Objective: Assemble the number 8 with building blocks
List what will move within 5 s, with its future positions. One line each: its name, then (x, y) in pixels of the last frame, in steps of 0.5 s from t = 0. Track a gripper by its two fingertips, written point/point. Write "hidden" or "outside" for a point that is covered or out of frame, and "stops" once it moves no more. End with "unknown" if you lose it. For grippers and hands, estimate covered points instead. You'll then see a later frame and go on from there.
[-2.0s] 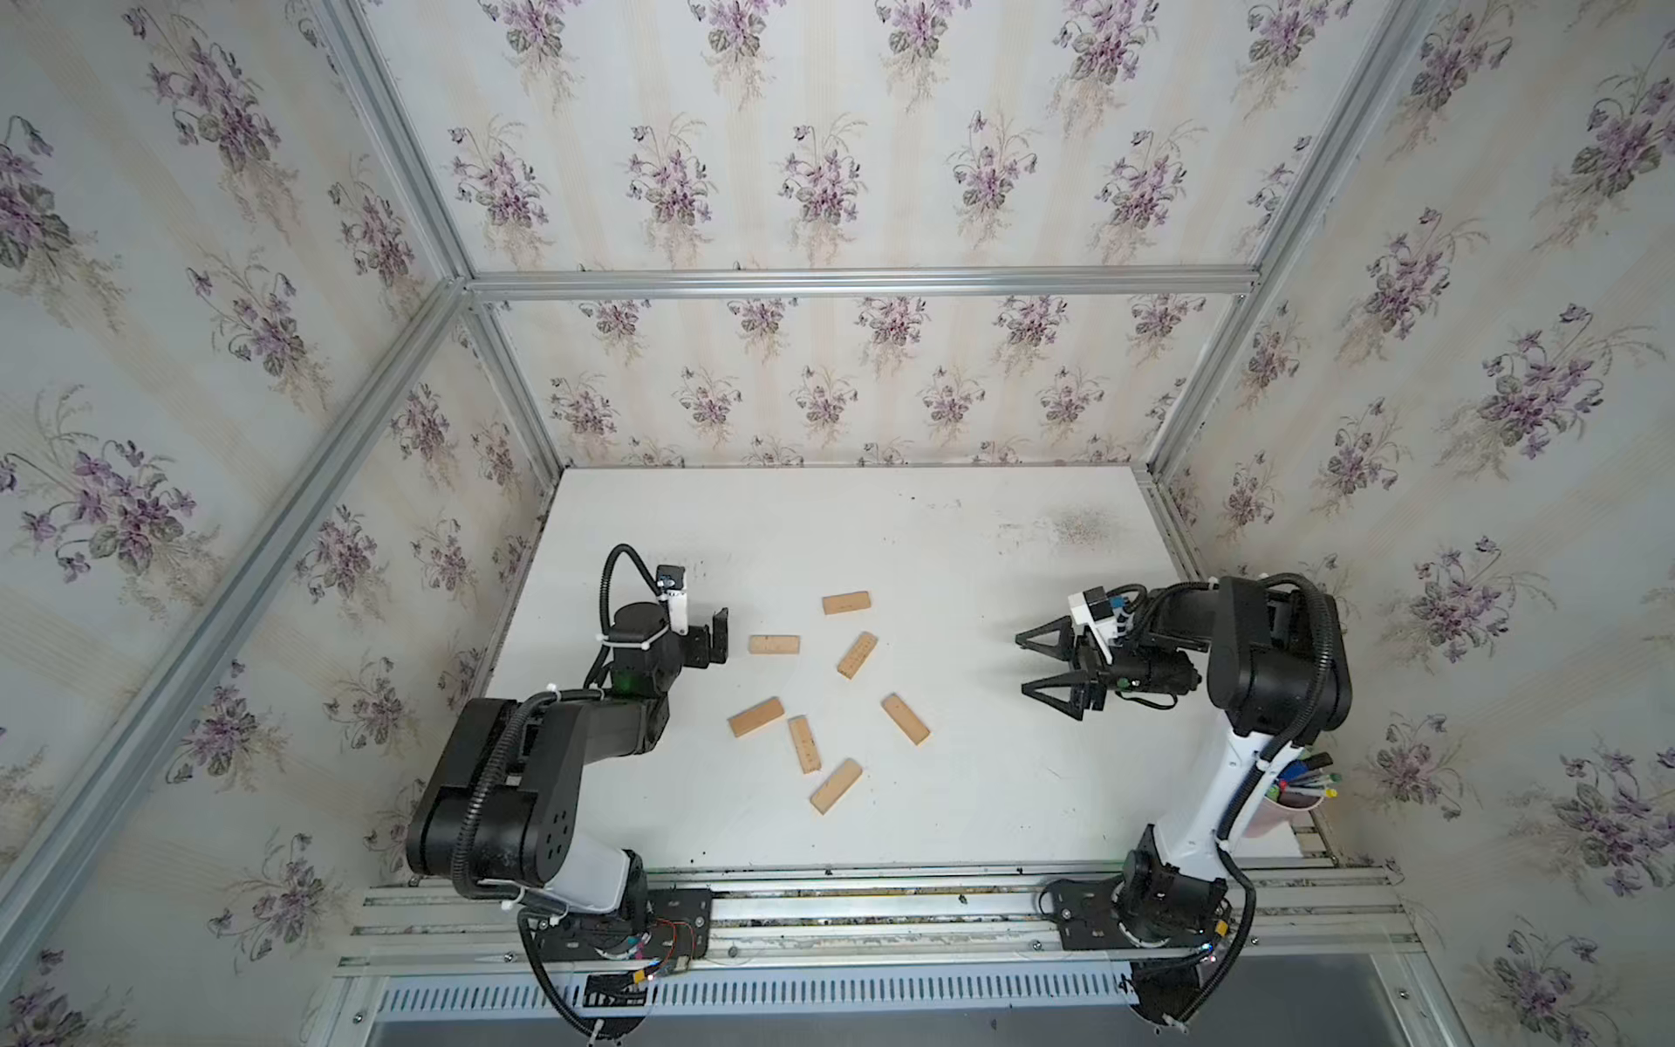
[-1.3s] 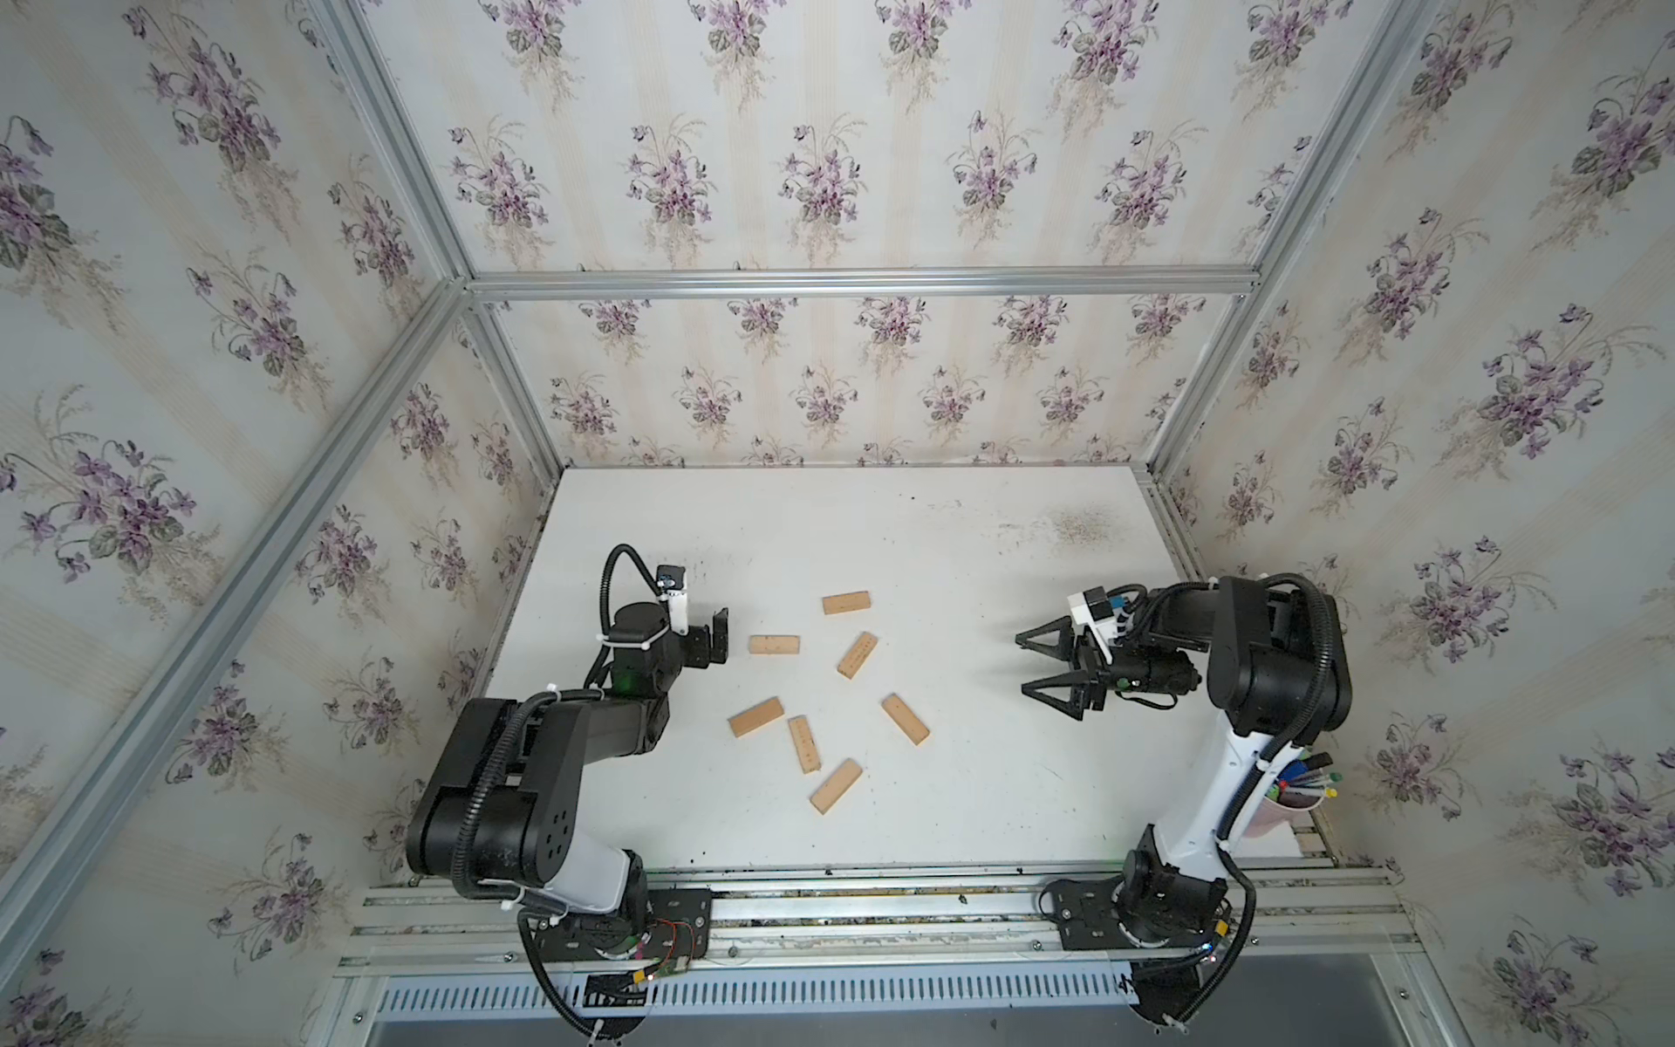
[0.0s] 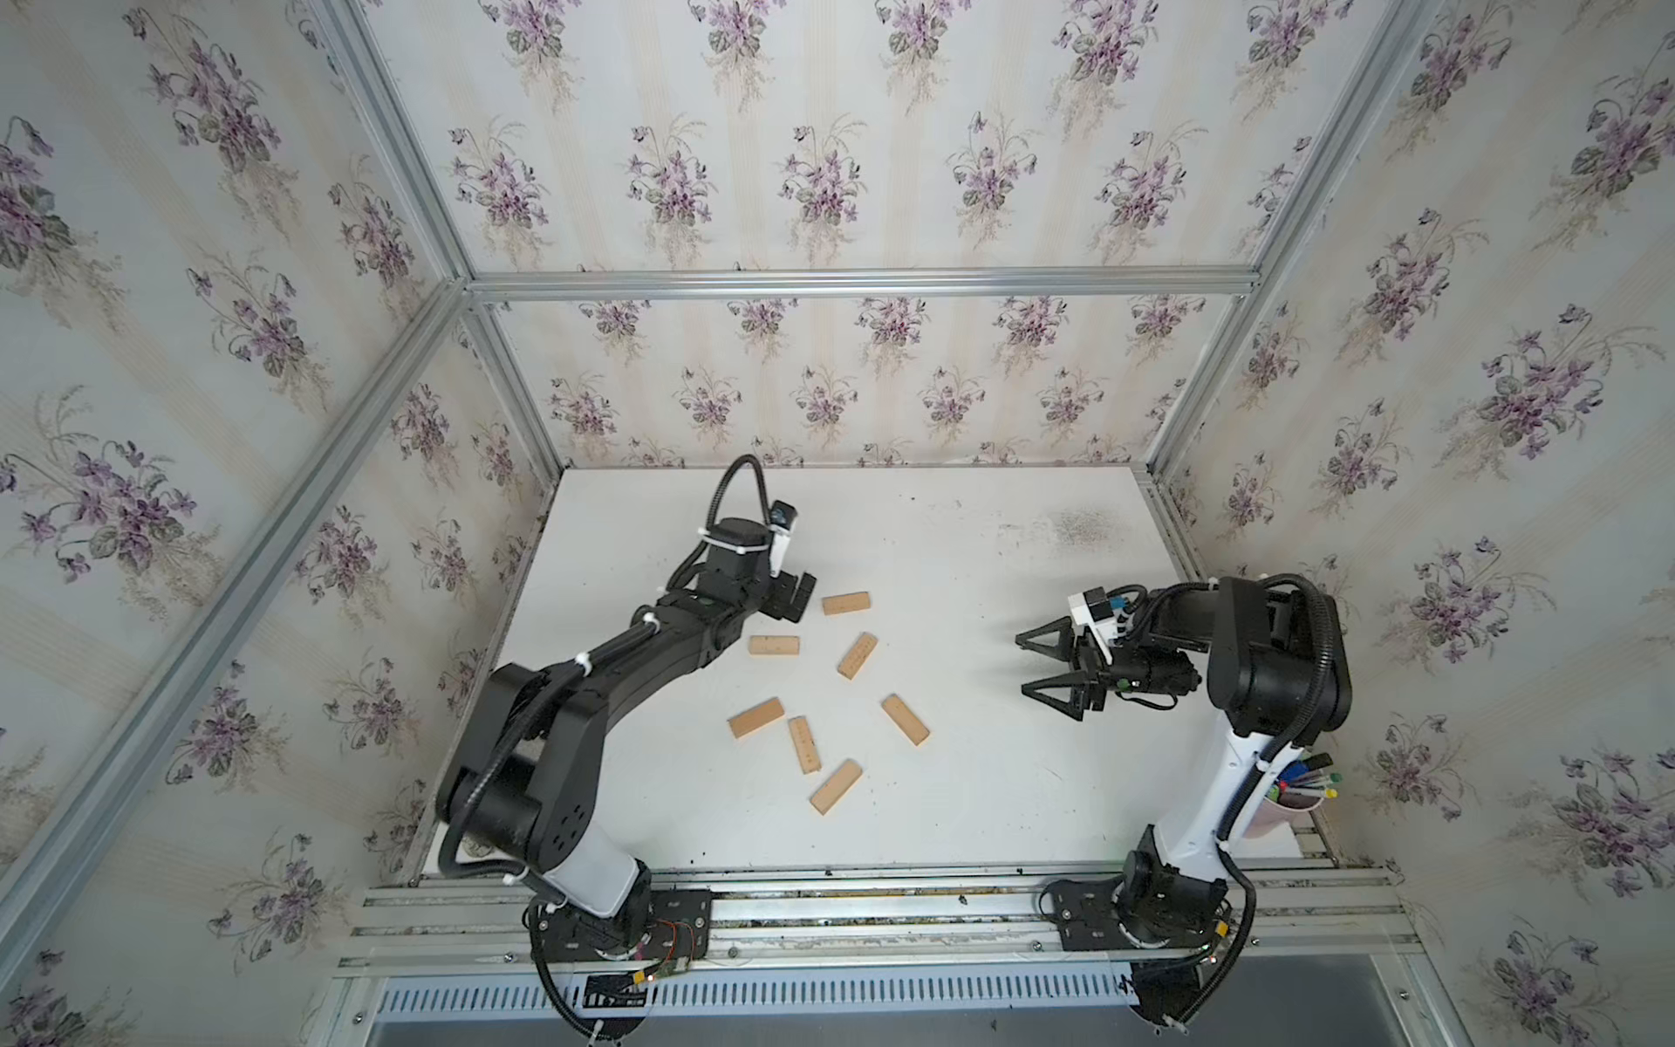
left gripper: (796, 620)/(814, 581) (822, 647)/(852, 639) (843, 665)/(882, 683) (851, 660)/(882, 670) (856, 649)/(885, 654) (861, 647)/(887, 649) (853, 654)/(879, 657) (824, 657)/(853, 660) (824, 641)/(871, 644) (821, 613)/(867, 604) (817, 578)/(853, 552)

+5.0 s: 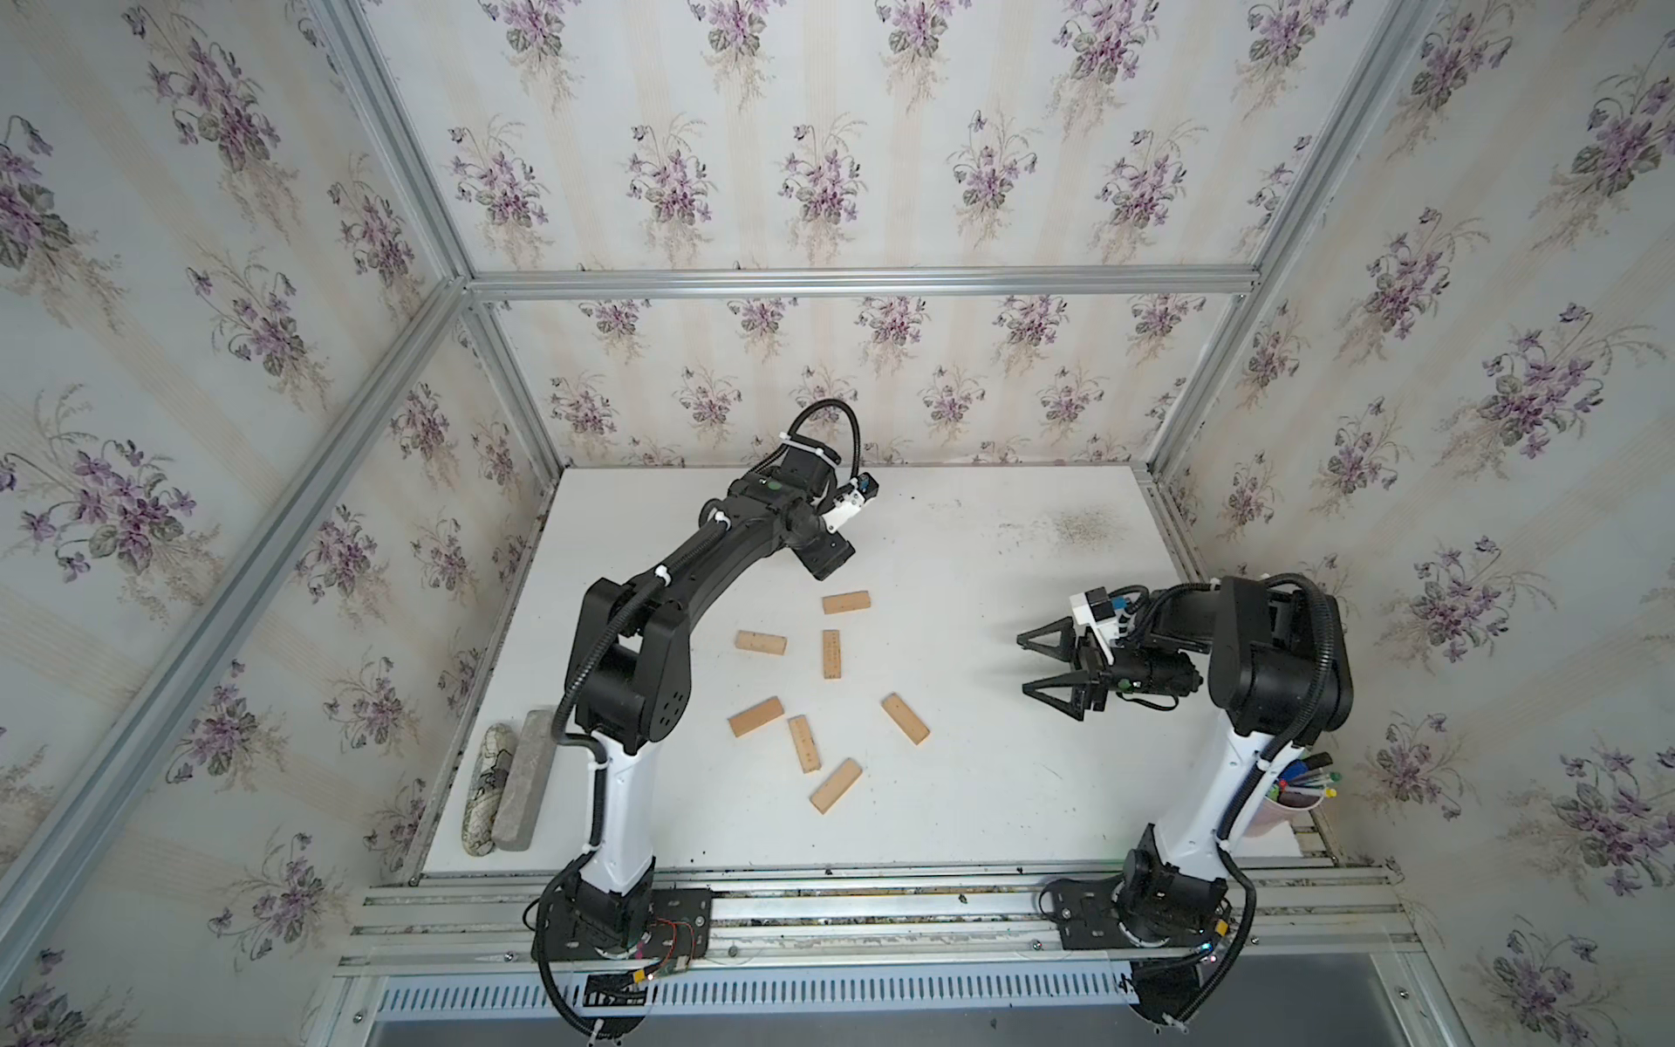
left gripper: (817, 578)/(853, 552) (818, 585)/(850, 572) (836, 607)/(845, 586) (846, 618)/(846, 595) (857, 625)/(856, 601) (873, 632)/(871, 609) (879, 640)/(876, 616) stops

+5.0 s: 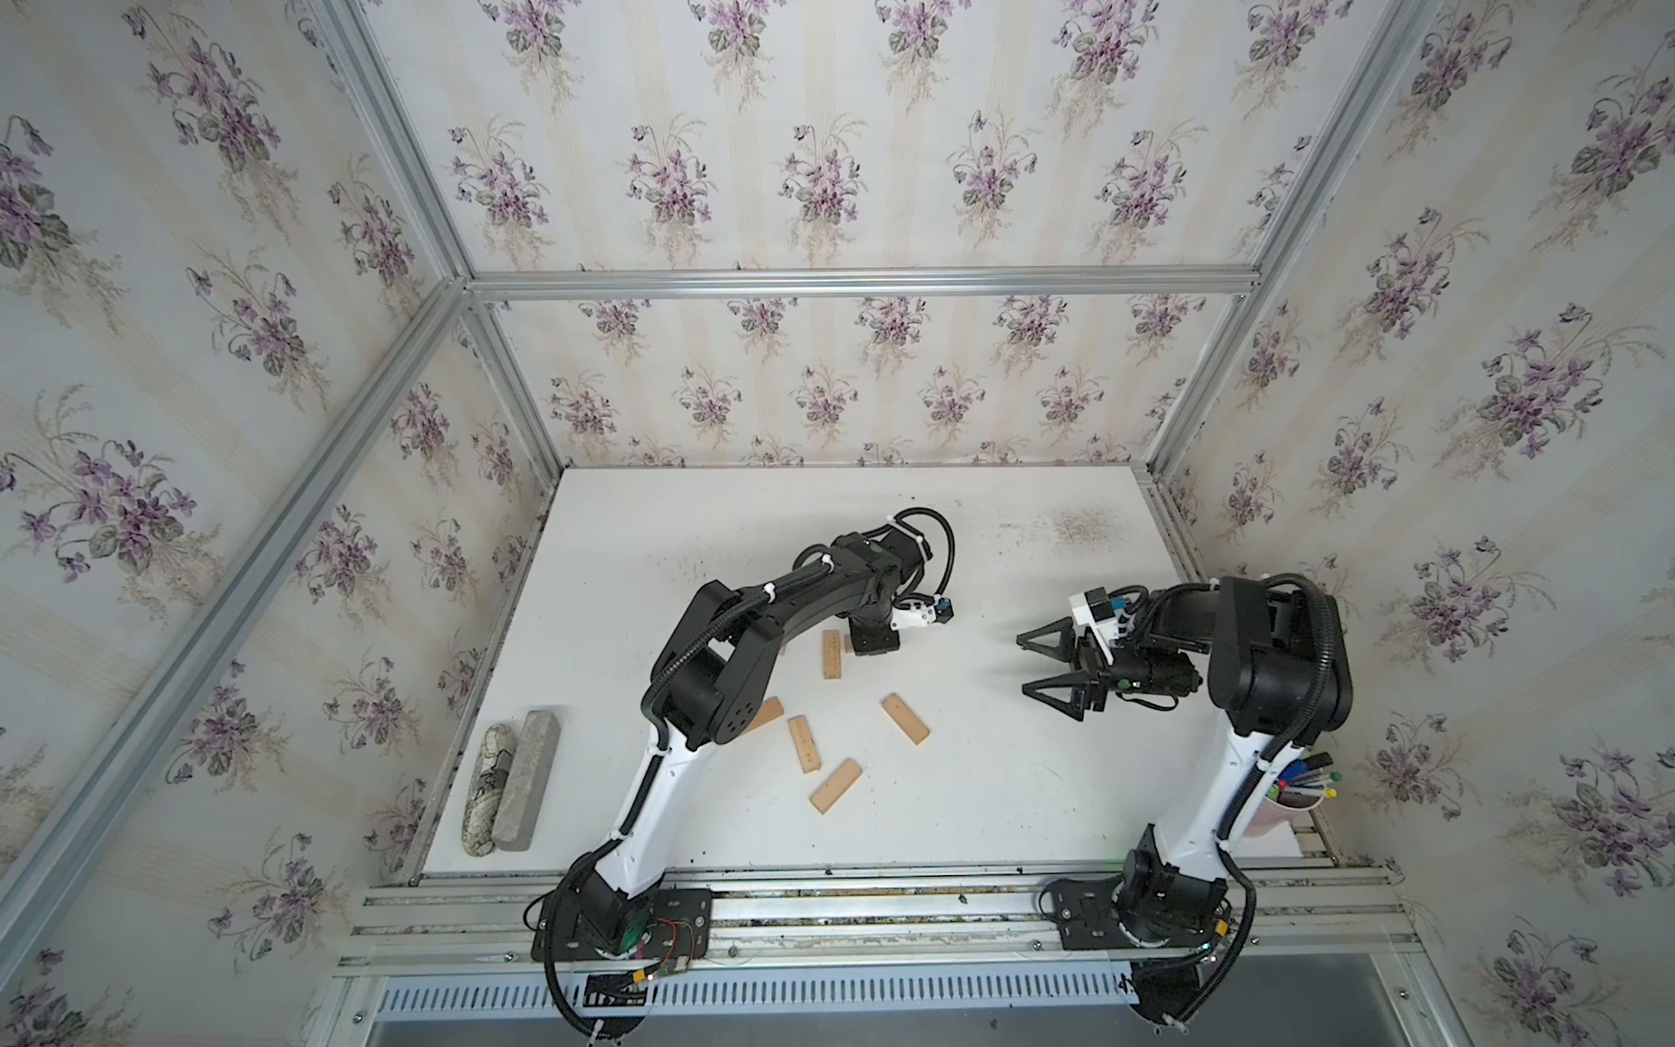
left gripper: (877, 652)/(874, 628) (874, 652)/(872, 628) (872, 649)/(869, 626) (872, 649)/(869, 626) (872, 649)/(869, 626) (870, 649)/(867, 623) (872, 650)/(869, 621) (890, 652)/(885, 623) (905, 702)/(904, 673) (912, 683)/(912, 654) (941, 600)/(945, 575)

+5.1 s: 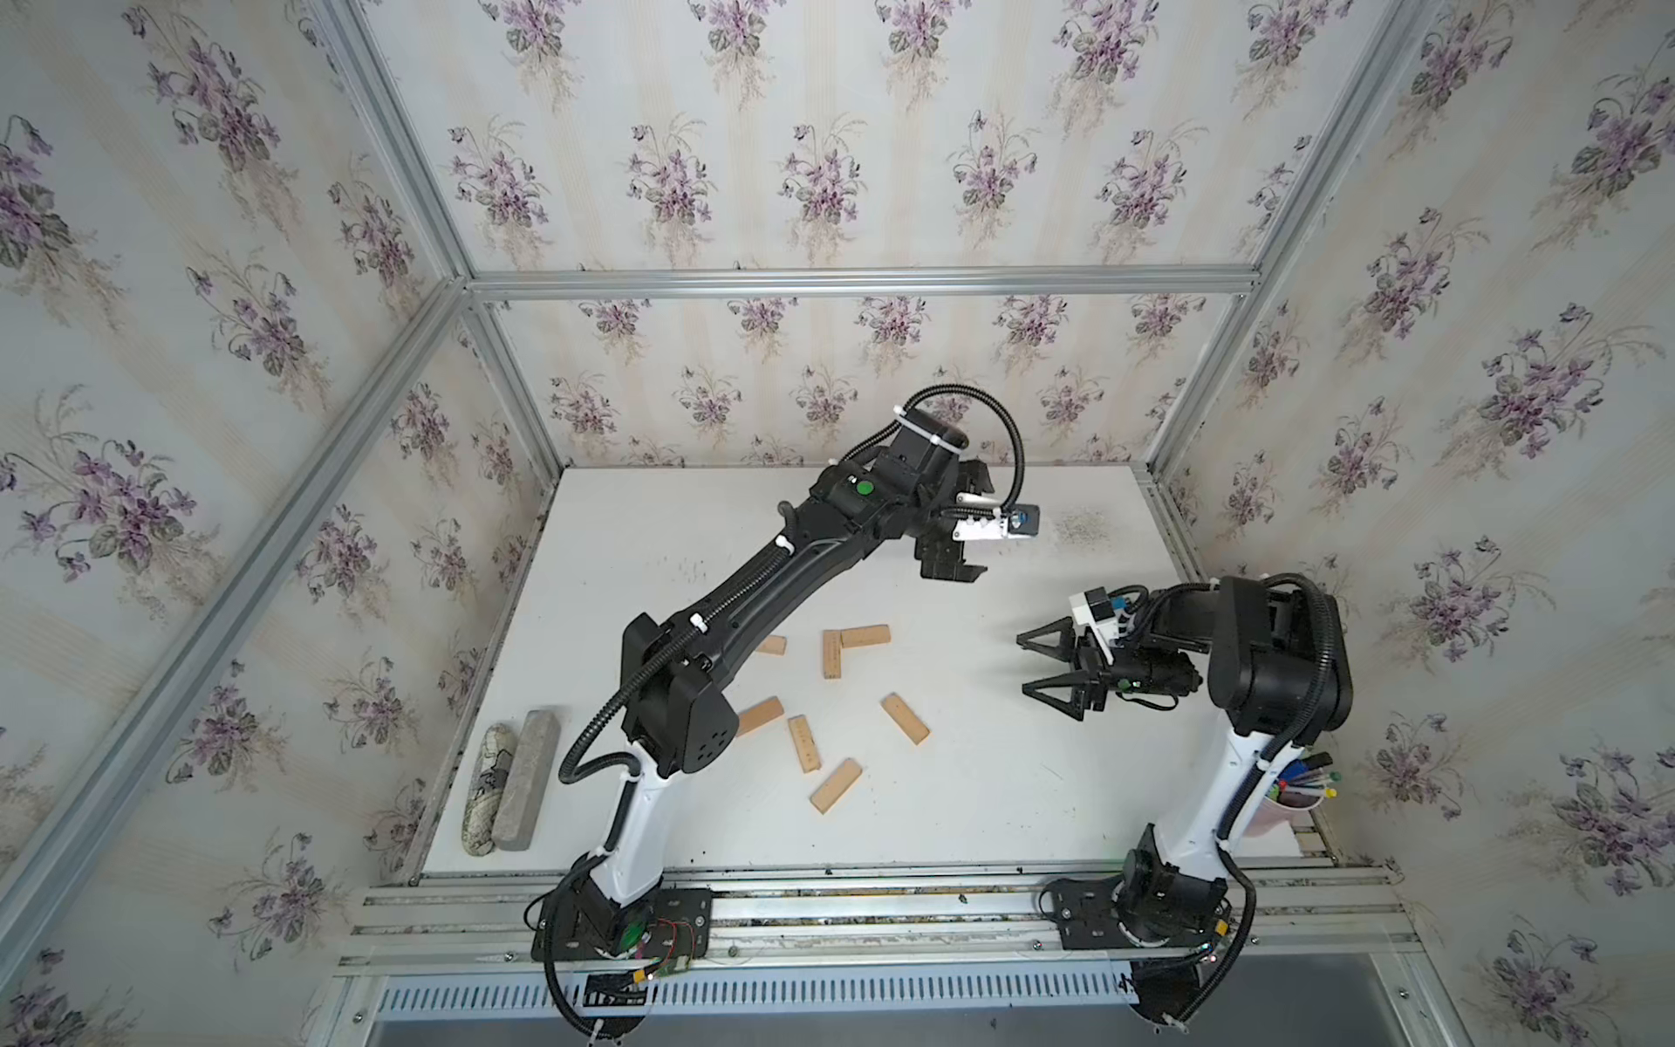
wooden block: (906, 717) (906, 717) (906, 717) (906, 717) (906, 717) (903, 722) (920, 691) (926, 680) stops
left gripper: (947, 581)/(953, 558) (894, 665)/(908, 639) (856, 733)/(877, 705) (885, 733)/(903, 709) (869, 733)/(887, 707) (869, 725)/(885, 704) (875, 697)/(885, 674) (885, 695)/(894, 669) (890, 691)/(900, 665) stops

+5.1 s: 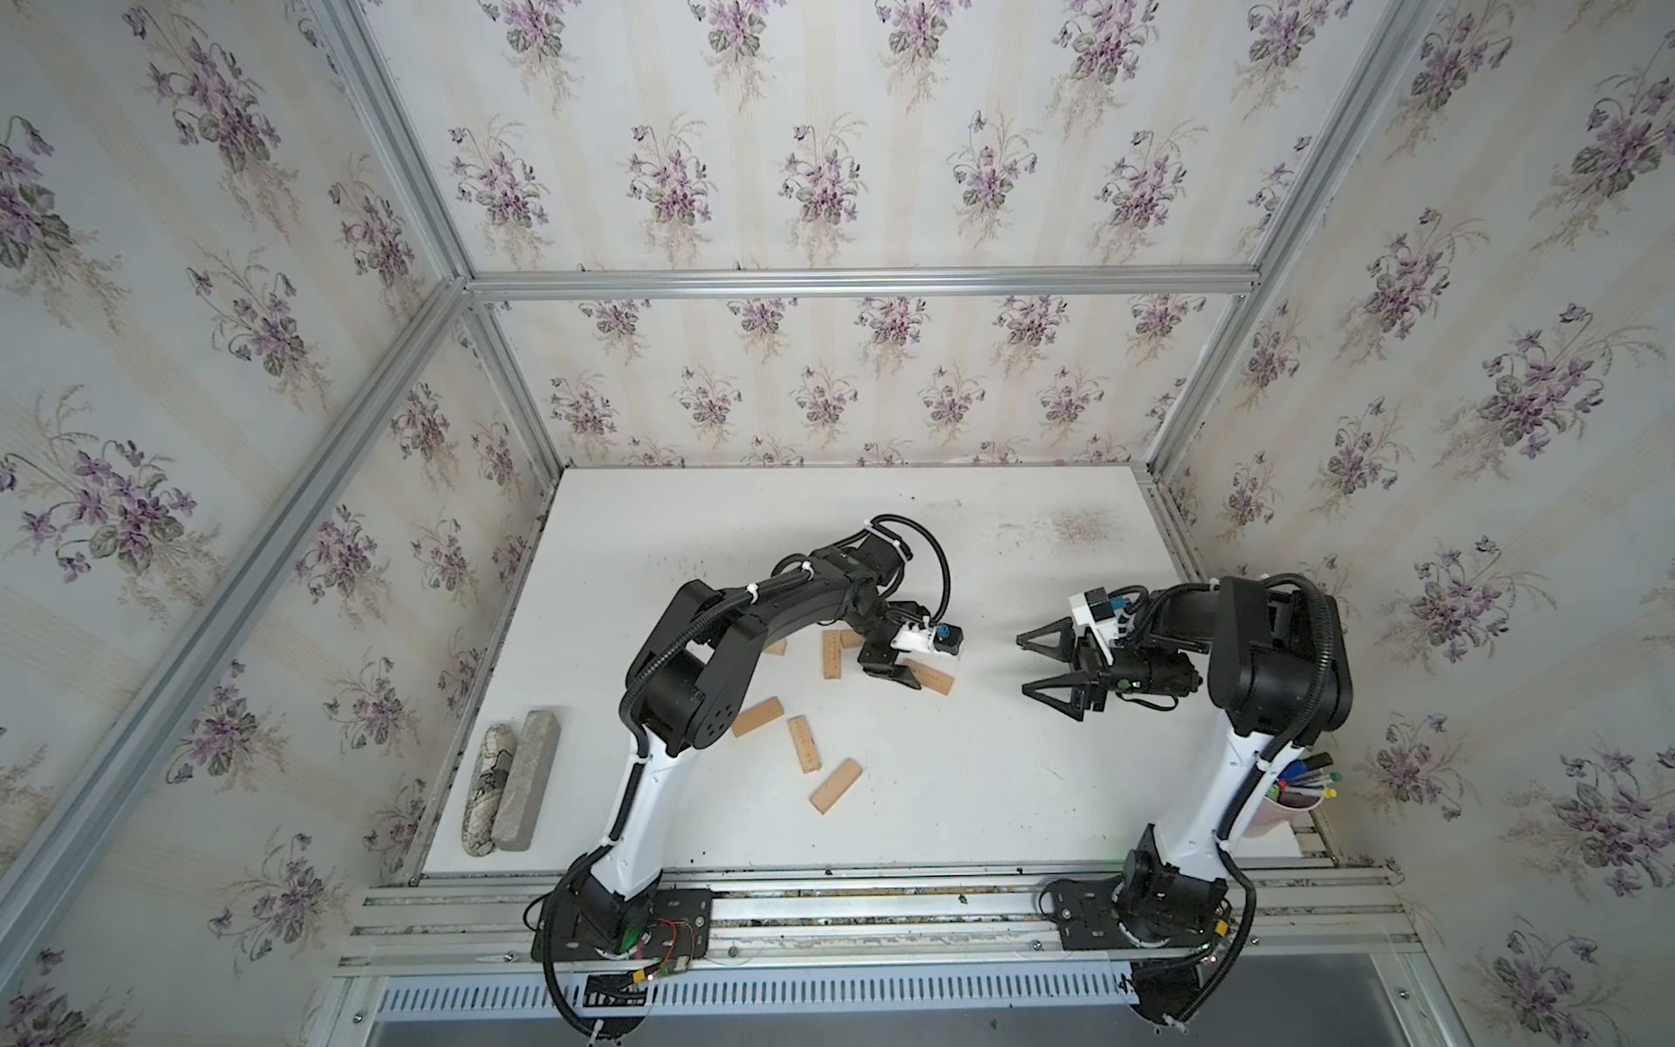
left gripper: (892, 683)/(903, 657) (892, 683)/(903, 657) (884, 694)/(896, 667) (887, 705)/(900, 677) (897, 706)/(909, 678) (895, 696)/(903, 670) (872, 689)/(881, 662) (849, 681)/(859, 655) (847, 683)/(857, 656) (861, 689)/(871, 662) (865, 691)/(876, 665)

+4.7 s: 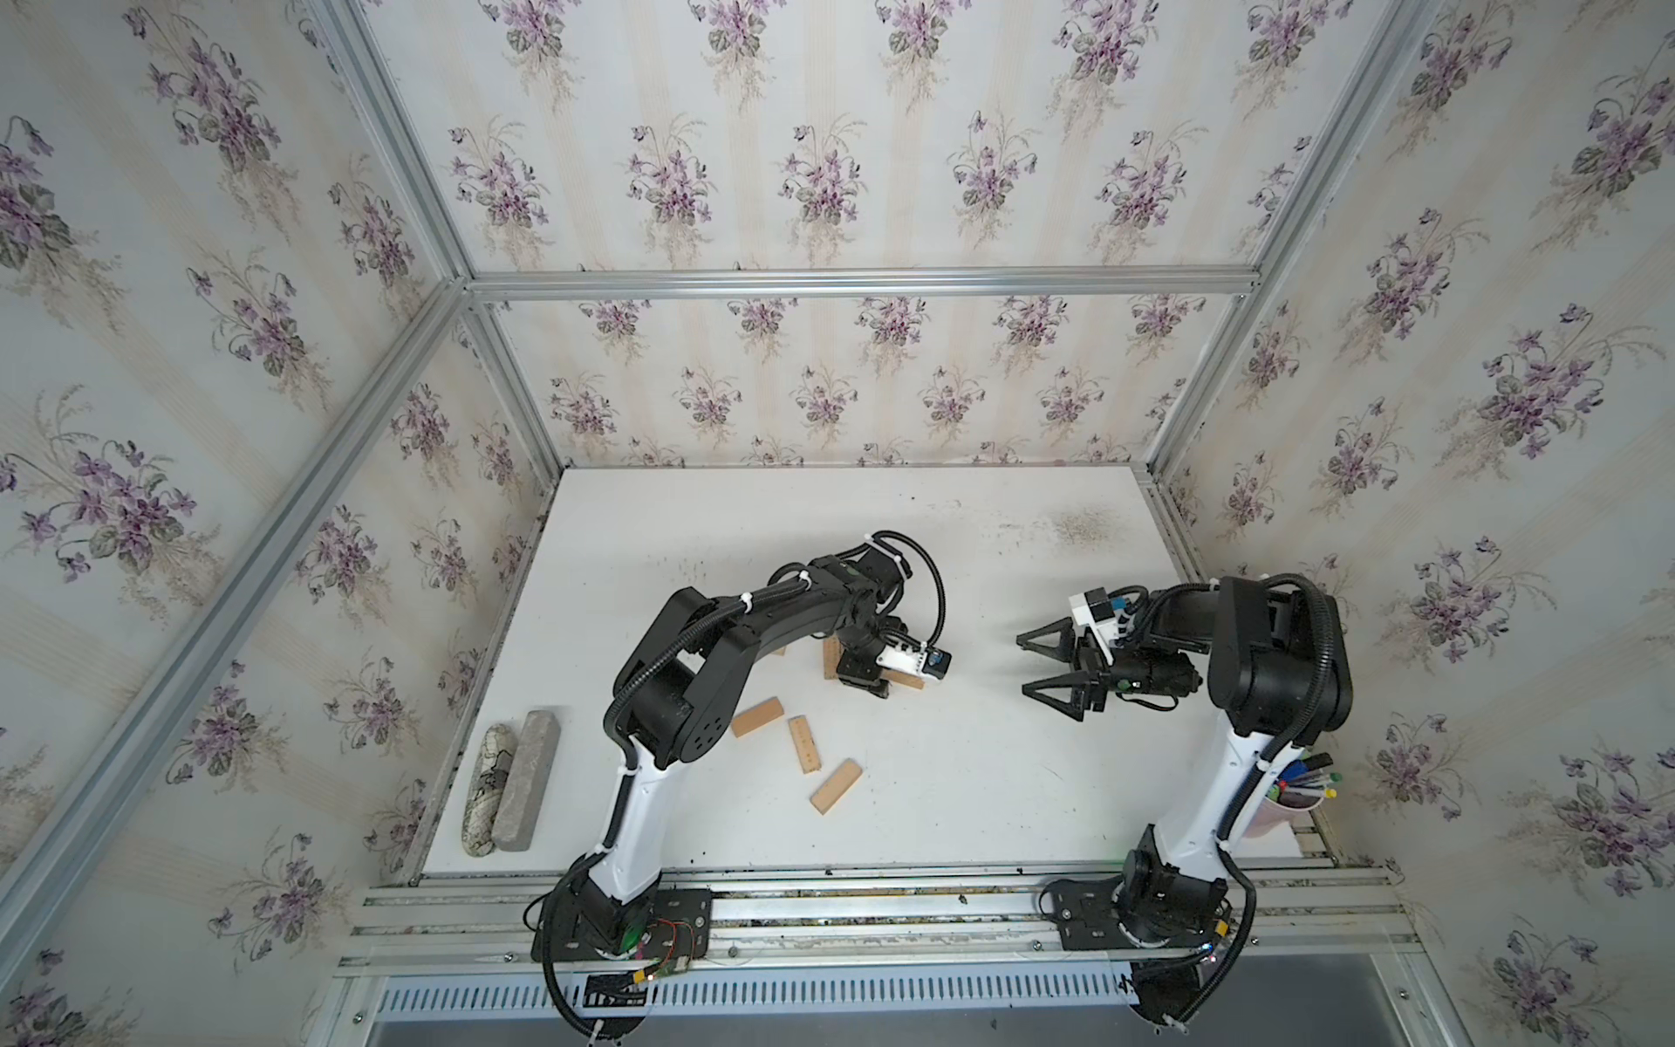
left gripper: (866, 691)/(877, 665) (865, 691)/(875, 665) (859, 689)/(870, 663) (857, 682)/(867, 655) (868, 671)/(874, 645) (872, 610)/(870, 584) (837, 572)/(856, 541) (804, 598)/(828, 557) (844, 643)/(849, 607) (884, 678)/(880, 649) (901, 726)/(900, 697)

